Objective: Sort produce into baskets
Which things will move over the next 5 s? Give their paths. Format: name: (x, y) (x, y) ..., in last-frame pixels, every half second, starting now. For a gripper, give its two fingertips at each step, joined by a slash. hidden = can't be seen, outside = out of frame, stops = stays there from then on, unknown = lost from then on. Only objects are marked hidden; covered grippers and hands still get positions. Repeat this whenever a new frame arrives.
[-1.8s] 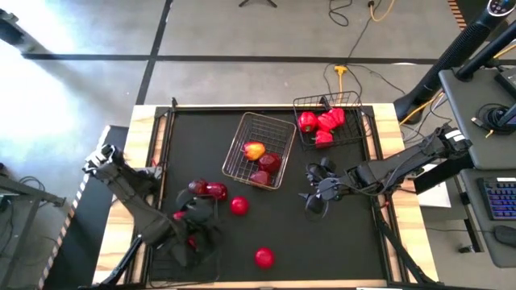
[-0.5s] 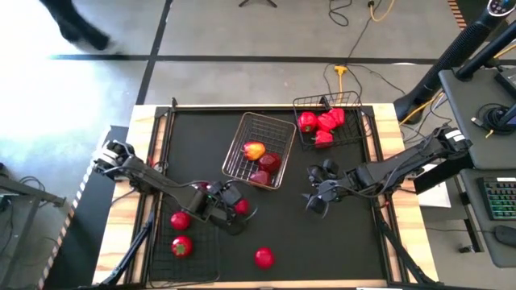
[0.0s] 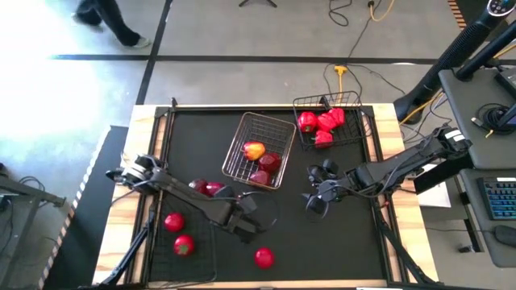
red tomato: hidden hidden (263, 209) hidden hidden hidden hidden hidden (238, 250) (214, 277) (190, 247)
left gripper: (246, 201)/(244, 226) (253, 201)/(251, 225) (259, 201)/(257, 225) (263, 201)/(260, 225) (265, 202)/(260, 225) (267, 203)/(260, 225) (267, 205)/(261, 224) (256, 218)/(256, 236) (233, 241)/(244, 259) (206, 269)/(223, 284) (181, 244)/(199, 253)
right gripper: (309, 175)/(301, 195) (309, 175)/(301, 195) (309, 175)/(301, 195) (309, 175)/(301, 195) (309, 175)/(301, 195) (309, 175)/(301, 195) (309, 175)/(301, 195) (306, 183)/(299, 203) (300, 200)/(297, 222) (290, 240)/(289, 263) (277, 258)/(275, 285)

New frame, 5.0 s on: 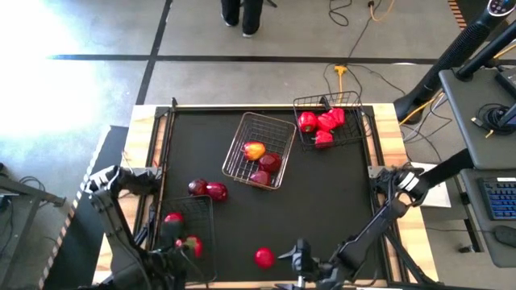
red tomato: (190, 247) (192, 235) (195, 227) (198, 226) stops
red tomato: (264, 258) (264, 258) (264, 258) (264, 258) (264, 258) (264, 258) (264, 258) (264, 257) (264, 256) (245, 254) (200, 245)
left gripper: (181, 244)/(199, 253) (182, 231)/(201, 240) (187, 223)/(204, 233) (188, 221)/(208, 232) (189, 220)/(212, 233) (221, 230)/(242, 249) (249, 241)/(265, 265) (257, 245)/(270, 266) (259, 248)/(269, 264) (239, 245)/(252, 263) (191, 239)/(209, 251)

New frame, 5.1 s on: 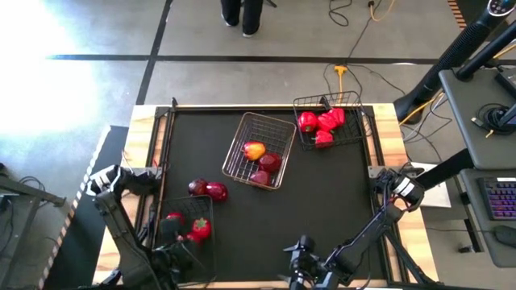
red tomato: (190, 242) (187, 234) (184, 226) (183, 227) (182, 228) (181, 228) stops
dark red apple: (216, 191) (216, 191) (216, 191) (215, 191) (214, 191) (213, 191) (209, 193) (206, 193) (208, 193) (230, 199) (252, 206)
left gripper: (181, 238)/(199, 248) (178, 227)/(198, 238) (178, 216)/(197, 228) (189, 203)/(200, 219) (201, 190)/(203, 209) (209, 179)/(205, 202) (209, 181)/(203, 203) (208, 182)/(202, 202) (212, 184)/(206, 202) (233, 190)/(228, 209) (255, 196)/(249, 215)
right gripper: (283, 250)/(278, 275) (282, 247)/(276, 272) (281, 244)/(274, 269) (282, 243)/(275, 268) (283, 242)/(276, 266) (284, 241)/(277, 264) (283, 241)/(277, 264) (283, 241)/(277, 264) (284, 242)/(278, 266) (290, 248)/(286, 273) (296, 254)/(293, 280)

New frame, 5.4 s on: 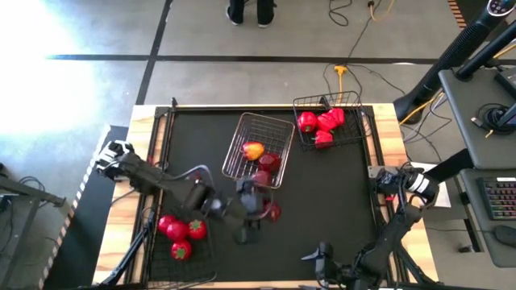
dark red apple: (269, 211) (256, 184) (247, 174) (244, 177) (243, 175) (239, 168) stops
left gripper: (272, 201)/(267, 221) (258, 174)/(254, 193) (250, 160)/(245, 182) (232, 158)/(224, 184) (200, 160)/(188, 185) (198, 167)/(181, 186) (196, 169)/(178, 186) (197, 167)/(181, 187) (217, 150)/(206, 171) (207, 156)/(198, 179) (196, 163)/(190, 187)
right gripper: (301, 259)/(299, 285) (299, 256)/(296, 282) (295, 251)/(289, 275) (284, 235)/(276, 255) (268, 207)/(261, 226) (261, 191)/(259, 212) (268, 198)/(266, 217) (282, 216)/(281, 237) stops

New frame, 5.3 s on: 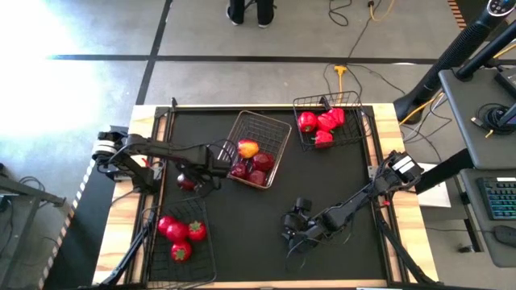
dark red apple: (239, 170) (240, 171) (240, 171) (241, 170) (241, 170) (256, 174) (264, 176) stops
dark maroon apple: (187, 181) (186, 181) (186, 181) (188, 180) (192, 180) hidden (248, 167) (262, 163) hidden hidden (267, 159)
silver wire basket: (255, 149) (255, 150) (256, 150) (256, 149) (256, 149) (267, 150) (271, 150) stops
yellow-red apple: (248, 148) (248, 148) (248, 148) (249, 148) (249, 148) (256, 151) (259, 153) hidden hidden hidden (258, 154)
dark red apple: (263, 161) (263, 161) (263, 161) (265, 161) (265, 161) (275, 159) (279, 157) stops
dark red apple: (256, 177) (258, 178) (258, 178) (259, 177) (260, 177) (275, 175) (283, 173) stops
left gripper: (190, 167)/(185, 192) (190, 168)/(184, 192) (189, 170)/(184, 191) (191, 171)/(186, 190) (194, 171)/(189, 190) (224, 162)/(219, 180) (246, 158)/(241, 176) (263, 153)/(259, 172) (268, 146)/(265, 171) (252, 140)/(258, 162) (235, 143)/(228, 159)
right gripper: (285, 215)/(281, 234) (285, 215)/(281, 234) (285, 215)/(281, 234) (285, 215)/(281, 234) (285, 215)/(281, 234) (285, 214)/(281, 234) (285, 214)/(281, 234) (284, 214)/(280, 234) (283, 212)/(278, 232) (277, 210)/(273, 232) (265, 207)/(264, 227)

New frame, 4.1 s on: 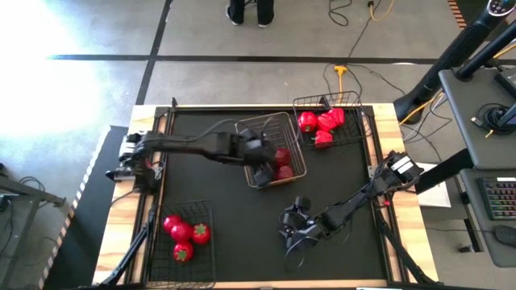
left gripper: (268, 144)/(265, 171) (248, 139)/(256, 160) (232, 144)/(228, 161) (221, 150)/(226, 170) (217, 156)/(221, 177) (214, 163)/(214, 184) (213, 158)/(211, 180) (199, 159)/(198, 179) (204, 163)/(201, 184) (207, 165)/(203, 187) (207, 167)/(204, 188)
right gripper: (283, 211)/(278, 231) (275, 210)/(272, 232) (263, 207)/(265, 224) (269, 204)/(276, 210) (296, 199)/(298, 203) (320, 189)/(321, 192) (337, 179)/(338, 181) (335, 180)/(335, 183) (327, 176)/(327, 179) (323, 180)/(324, 182) (323, 186)/(324, 188)

